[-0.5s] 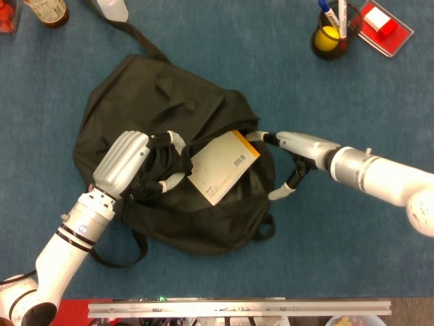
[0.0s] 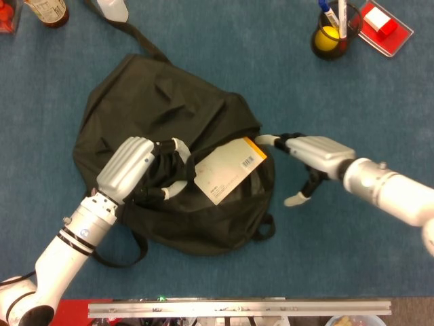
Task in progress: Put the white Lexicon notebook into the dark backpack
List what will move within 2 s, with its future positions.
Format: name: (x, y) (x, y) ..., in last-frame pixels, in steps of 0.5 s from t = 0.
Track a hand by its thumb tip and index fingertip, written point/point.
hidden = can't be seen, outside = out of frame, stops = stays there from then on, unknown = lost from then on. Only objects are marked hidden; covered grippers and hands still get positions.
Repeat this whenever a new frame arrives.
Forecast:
left robot hand: (186, 182)/(187, 161) (194, 214)/(220, 168) (169, 201)/(193, 147) outside outside
right robot hand: (285, 203)/(256, 140) (348, 180)/(326, 107) (382, 165)/(367, 94) outside outside

